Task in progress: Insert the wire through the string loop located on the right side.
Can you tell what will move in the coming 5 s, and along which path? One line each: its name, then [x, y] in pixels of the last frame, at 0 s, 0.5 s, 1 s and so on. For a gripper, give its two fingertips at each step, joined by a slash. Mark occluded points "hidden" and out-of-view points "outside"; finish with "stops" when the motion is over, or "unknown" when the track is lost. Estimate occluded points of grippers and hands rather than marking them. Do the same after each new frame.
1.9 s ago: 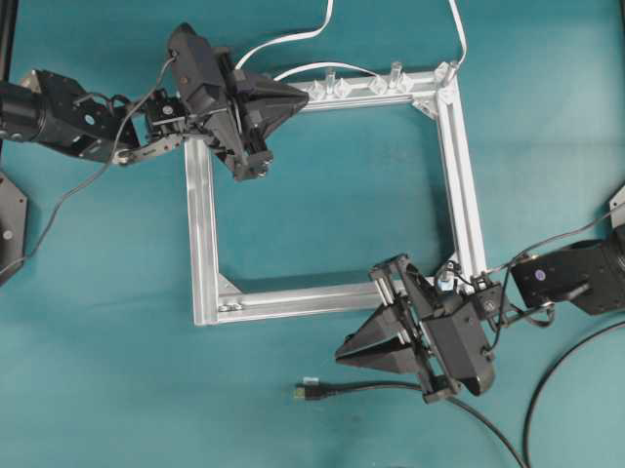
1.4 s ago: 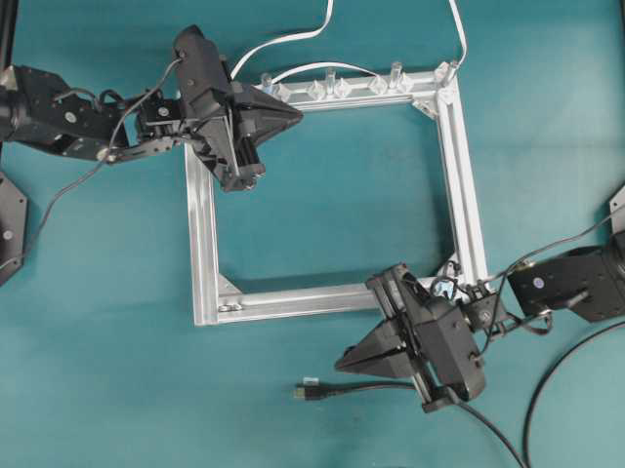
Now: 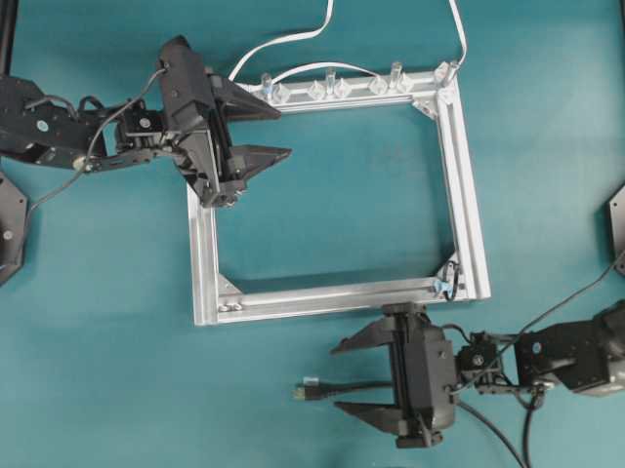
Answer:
black USB cable: [467, 407] [467, 407] [467, 407] [467, 407] [469, 407] [477, 406] [489, 400] [493, 393] [507, 387] [542, 370] [571, 354]
robot's left gripper: [277, 110]/[291, 157] [278, 111]/[292, 158] [279, 114]/[292, 161] [280, 118]/[293, 166] [280, 121]/[293, 169] [281, 125]/[293, 172] [278, 128]/[291, 175] [278, 128]/[290, 175] [276, 130]/[289, 177] [264, 137]/[277, 183] [257, 143]/[269, 188]
robot's right gripper: [334, 413]/[331, 347] [334, 424]/[333, 362] [326, 415]/[327, 354] [325, 404]/[326, 358] [328, 400]/[328, 391] [327, 402]/[327, 392] [343, 396]/[342, 386] [343, 390]/[342, 380] [359, 385]/[357, 375] [414, 365]/[412, 355] [467, 347]/[464, 337]

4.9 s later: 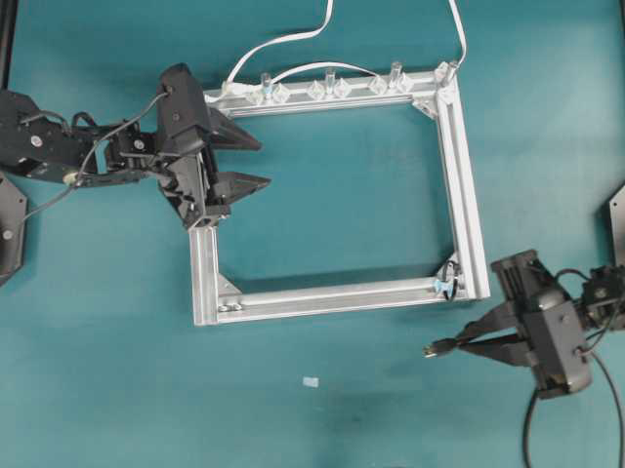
black USB cable: [570, 355] [572, 349] [578, 344] [576, 346] [575, 346] [574, 346] [573, 346] [573, 346] [573, 347] [572, 348] [568, 350]
robot's right gripper: [462, 348]/[459, 339] [496, 331]/[492, 321] [520, 315]/[517, 305] [512, 281]/[510, 271] [510, 273]/[508, 264] [510, 273]/[508, 264] [510, 273]/[508, 264] [509, 273]/[508, 263] [495, 273]/[494, 263] [484, 278]/[483, 268] [474, 281]/[473, 271]

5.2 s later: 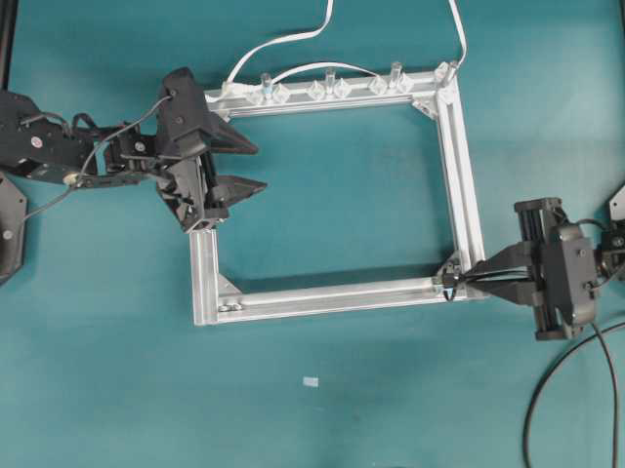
robot's left gripper: [255, 146]/[267, 191] [255, 146]/[267, 192] [268, 194]/[272, 243] [272, 207]/[274, 256] [346, 238]/[347, 286] [397, 244]/[398, 294] [424, 243]/[425, 295] [444, 245]/[446, 296] [441, 253]/[447, 293] [440, 267]/[442, 287] [438, 269]/[440, 290]

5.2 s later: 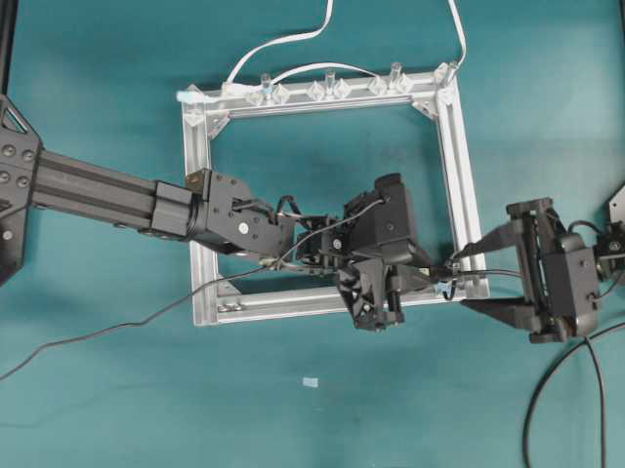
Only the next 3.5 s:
black USB cable: [562, 353] [554, 348] [513, 335] [477, 324] [460, 311] [449, 300] stops
robot's left gripper: [437, 267]/[440, 287] [417, 266]/[420, 286] [346, 276]/[347, 296] [261, 269]/[263, 290] [188, 275]/[191, 295] [153, 301]/[155, 321] [151, 289]/[159, 343] [159, 293]/[161, 338]

